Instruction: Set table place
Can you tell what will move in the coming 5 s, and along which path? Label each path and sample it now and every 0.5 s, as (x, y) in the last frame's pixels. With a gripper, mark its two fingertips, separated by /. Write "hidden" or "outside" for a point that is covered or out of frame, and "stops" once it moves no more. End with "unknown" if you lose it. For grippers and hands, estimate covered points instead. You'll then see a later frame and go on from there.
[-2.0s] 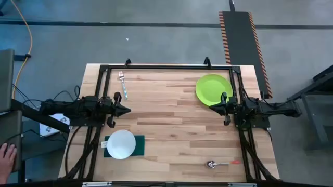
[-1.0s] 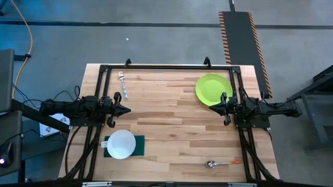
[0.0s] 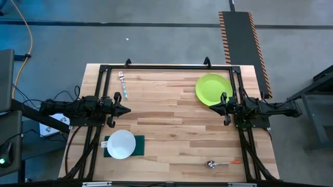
robot's left gripper: (131, 111)/(131, 111) (131, 111)/(131, 111) (131, 111)/(131, 111) (131, 112)/(131, 112) (123, 96)/(123, 96) (123, 85)/(123, 85) (125, 88)/(125, 88) (126, 91)/(126, 91) (127, 87)/(127, 87) (130, 89)/(130, 89) (134, 89)/(134, 89)
robot's right gripper: (209, 108)/(209, 107) (209, 107)/(209, 107) (209, 107)/(209, 107) (209, 108)/(209, 108) (209, 108)/(209, 108) (209, 108)/(209, 108) (209, 107)/(209, 107) (209, 107)/(209, 107) (227, 90)/(227, 90) (215, 85)/(215, 84) (190, 93)/(190, 91)

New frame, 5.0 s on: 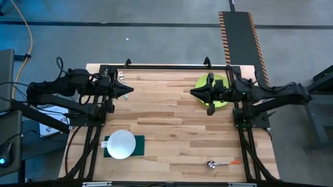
green plate: (214, 90) (214, 90) (214, 90) (214, 90) (214, 90) (214, 90) (213, 90) (213, 90) (208, 90) (199, 87) (186, 80)
robot's right gripper: (190, 93)/(190, 91) (190, 94)/(190, 94) (192, 102)/(192, 102) (208, 116)/(209, 117) (215, 109)/(220, 112) (219, 103)/(224, 107) (218, 101)/(222, 106) (217, 101)/(221, 106) (218, 103)/(218, 104) (212, 96)/(212, 96) (204, 79)/(204, 79)

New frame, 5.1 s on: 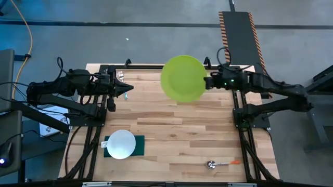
green plate: (184, 78) (175, 96) (174, 99) (173, 103) (172, 107) (170, 111) (168, 115) stops
robot's right gripper: (204, 79)/(204, 79) (196, 86)/(196, 86) (195, 86)/(195, 86) (195, 85)/(195, 85) (181, 91)/(181, 91) (175, 97)/(175, 97) (178, 101)/(178, 101) (178, 101)/(178, 101) (177, 101)/(180, 99) (188, 103)/(192, 100) (183, 111)/(184, 108)

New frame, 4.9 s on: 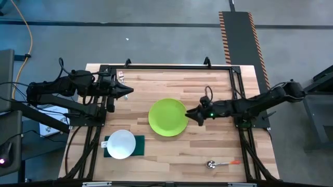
robot's left gripper: (133, 90)/(133, 90) (133, 90)/(133, 91) (133, 85)/(133, 94) (133, 84)/(133, 92) (133, 84)/(133, 92) (134, 86)/(134, 94) (132, 116)/(131, 124) (127, 125)/(126, 132) (124, 124)/(123, 131) (117, 129)/(116, 135) (115, 135)/(114, 135)
robot's right gripper: (185, 114)/(186, 111) (182, 100)/(182, 93) (183, 96)/(184, 90) (183, 98)/(184, 92) (182, 98)/(184, 92) (183, 99)/(184, 92) (183, 99)/(184, 92) (183, 99)/(184, 93) (183, 98)/(184, 92) stops

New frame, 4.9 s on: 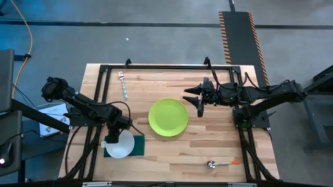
white bowl: (120, 144) (115, 149) (126, 134) (137, 119) (145, 107) (147, 108) (158, 110) (164, 114) (167, 116) (165, 117) (164, 117)
robot's left gripper: (116, 133)/(115, 134) (118, 136)/(118, 136) (134, 103)/(134, 103) (146, 89)/(146, 89) (147, 92)/(147, 92) (147, 92)/(147, 92) (154, 96)/(154, 96) (162, 103)/(162, 103) (163, 105)/(163, 105) (161, 104)/(162, 105) (161, 101)/(162, 103)

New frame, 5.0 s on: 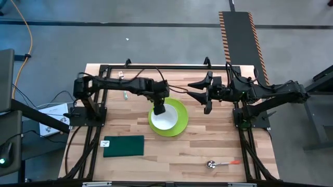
robot's left gripper: (161, 101)/(162, 103) (147, 108)/(147, 108) (148, 111)/(148, 111) (149, 114)/(149, 114) (151, 114)/(151, 114) (153, 114)/(153, 114) (145, 94)/(145, 94) (113, 79)/(113, 79) (123, 76)/(123, 82) (123, 73)/(123, 82) (123, 74)/(123, 82)

